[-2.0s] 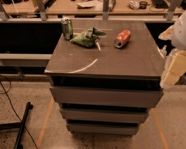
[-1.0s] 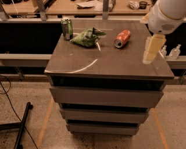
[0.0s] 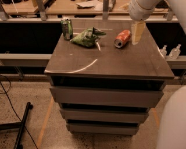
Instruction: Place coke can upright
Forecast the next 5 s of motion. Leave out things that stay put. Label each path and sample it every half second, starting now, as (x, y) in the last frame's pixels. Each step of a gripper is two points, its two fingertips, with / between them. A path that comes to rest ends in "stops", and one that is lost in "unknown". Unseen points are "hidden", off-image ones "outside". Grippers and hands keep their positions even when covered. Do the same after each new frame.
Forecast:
red coke can: (123, 39) (123, 39) (123, 39) (123, 39) (123, 39) (123, 39) (123, 39) (122, 38) (120, 36) (123, 29) (129, 24)
robot gripper: (135, 44)/(120, 8) (136, 44)/(121, 9) (142, 43)/(121, 10) (151, 42)/(124, 15) (151, 45)/(121, 23) (144, 48)/(116, 28) (136, 51)/(111, 33) (128, 48)/(113, 37) (122, 45)/(112, 35) (124, 38)/(113, 25) (128, 32)/(118, 17)

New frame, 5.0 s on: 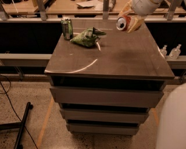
red coke can: (129, 24) (130, 31) (128, 37) (123, 38) (121, 39) (118, 42) (116, 44) (115, 44) (115, 46) (116, 46) (117, 47)
robot gripper: (128, 32)/(118, 17) (127, 38)/(121, 22) (124, 43)/(119, 27) (118, 44)/(115, 28) (117, 43)/(114, 29) (116, 43)/(115, 32) (115, 43)/(116, 35) (114, 44)/(115, 34) (113, 46)/(115, 35) (120, 48)/(119, 32) (127, 50)/(124, 28)

